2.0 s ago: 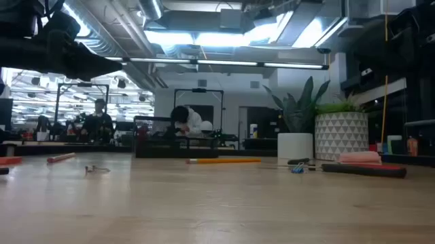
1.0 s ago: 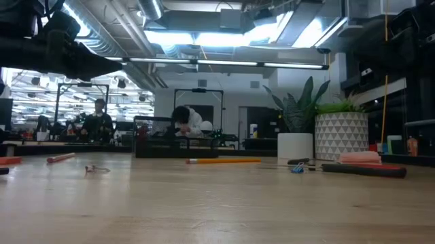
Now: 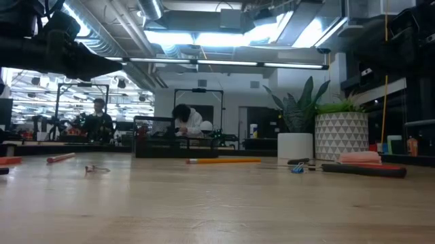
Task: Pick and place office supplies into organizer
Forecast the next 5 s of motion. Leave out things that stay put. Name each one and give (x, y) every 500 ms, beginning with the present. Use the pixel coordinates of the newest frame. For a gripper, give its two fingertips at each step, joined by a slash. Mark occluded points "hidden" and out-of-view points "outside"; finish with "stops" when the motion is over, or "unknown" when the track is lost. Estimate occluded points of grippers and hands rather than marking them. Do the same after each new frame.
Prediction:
robot's left gripper: (122, 68)/(122, 68) (122, 68)/(122, 68) (122, 68)/(122, 68) (122, 68)/(122, 68) (122, 68)/(122, 68) (122, 68)/(122, 68) (122, 68)/(122, 68) (122, 68)/(122, 68) (122, 68)/(122, 68) (122, 68)/(122, 68) (120, 57)/(120, 57)

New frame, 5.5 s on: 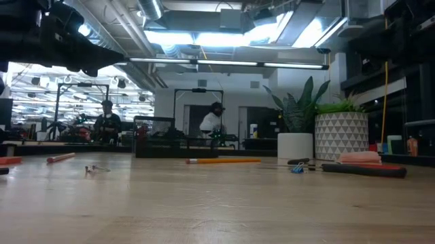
robot's left gripper: (124, 59)/(124, 59) (136, 66)/(136, 66) (140, 77)/(140, 77) stops
robot's right gripper: (347, 46)/(347, 46) (332, 57)/(332, 57) (330, 82)/(330, 82) (328, 91)/(327, 91) (340, 99)/(341, 99) (342, 117)/(343, 116) (354, 131)/(355, 128) (360, 147)/(361, 142) (358, 153)/(358, 147) (355, 153)/(356, 149) (362, 161)/(363, 156)

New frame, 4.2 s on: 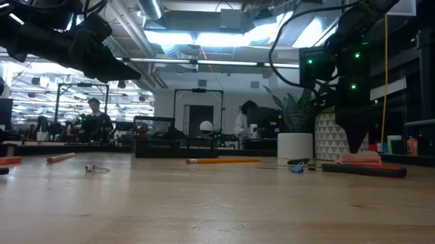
pink sticky note pad: (360, 159) (360, 159) (360, 159) (361, 159) (362, 159) (362, 159) (354, 156) (344, 150) (318, 129) (290, 107) (277, 98)
robot's left gripper: (140, 77)/(140, 77) (140, 77)/(140, 77) (140, 77)/(140, 77) (140, 77)/(140, 77) (140, 78)/(140, 78) (140, 78)/(140, 78) (140, 78)/(140, 78) (140, 78)/(140, 78) (141, 75)/(141, 75) (151, 67)/(151, 66) (190, 66)/(189, 66)
robot's right gripper: (353, 153)/(353, 148) (357, 156)/(359, 151) (363, 161)/(364, 156) (364, 161)/(365, 158) (367, 165)/(367, 161) (369, 164)/(369, 163) (370, 163)/(370, 163) (347, 145)/(347, 145) (325, 125)/(325, 125) (286, 97)/(286, 97) (283, 94)/(283, 94)

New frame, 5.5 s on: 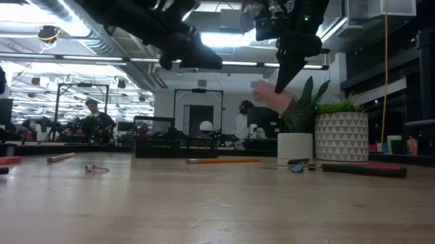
pink sticky note pad: (273, 97) (266, 94) (264, 93) (258, 91) (257, 91) (257, 91) (257, 90) (255, 89) (254, 89) (251, 89) (246, 90)
robot's left gripper: (222, 63)/(222, 67) (239, 66)/(239, 73) (239, 80)/(238, 90) (240, 78)/(239, 87) (242, 76)/(241, 85) (246, 72)/(245, 81) (247, 73)/(246, 82) (245, 75)/(244, 84) (247, 75)/(246, 80) (245, 80)/(245, 80) (240, 82)/(240, 82)
robot's right gripper: (277, 92)/(277, 92) (272, 90)/(272, 90) (269, 89)/(269, 89) (264, 86)/(264, 86) (264, 86)/(264, 86) (264, 86)/(264, 86) (264, 86)/(264, 86) (263, 85)/(263, 85) (261, 83)/(261, 83) stops

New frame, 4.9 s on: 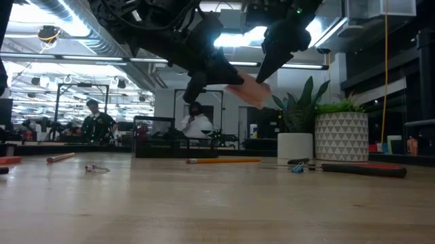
pink sticky note pad: (247, 90) (242, 90) (232, 84) (212, 89) (206, 105) (202, 121) (198, 132) (197, 136) (196, 137) (195, 138) (196, 142)
robot's left gripper: (242, 81)/(242, 81) (238, 83)/(237, 83) (227, 71)/(227, 72) (207, 87)/(206, 87) (201, 99)/(201, 100) (199, 117)/(199, 117) (197, 128)/(197, 128) (196, 129)/(196, 130) (196, 127)/(195, 130) (199, 123)/(199, 127) (193, 131)/(192, 135)
robot's right gripper: (258, 82)/(258, 82) (260, 78)/(258, 77) (264, 71)/(264, 71) (249, 83)/(249, 83) (238, 88)/(238, 88) (237, 86)/(237, 86) stops

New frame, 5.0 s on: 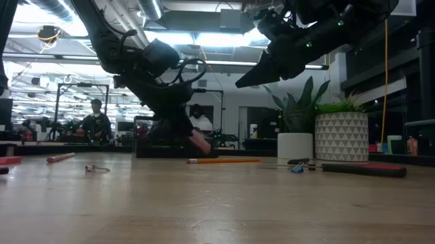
robot's left gripper: (193, 131)/(192, 135) (199, 123)/(198, 127) (204, 92)/(204, 95) (187, 59)/(187, 59) (165, 67)/(165, 67) (120, 83)/(120, 83) (53, 99)/(52, 99) (34, 108)/(31, 108) (40, 109)/(30, 109) (79, 92)/(69, 92) (78, 109)/(67, 111)
robot's right gripper: (236, 85)/(236, 85) (236, 85)/(236, 85) (236, 85)/(236, 85) (235, 82)/(235, 82) (235, 79)/(235, 79) (242, 72)/(242, 72) (239, 62)/(239, 62) (239, 61)/(239, 61) (239, 60)/(238, 60) (238, 55)/(238, 55) (238, 55)/(238, 56)

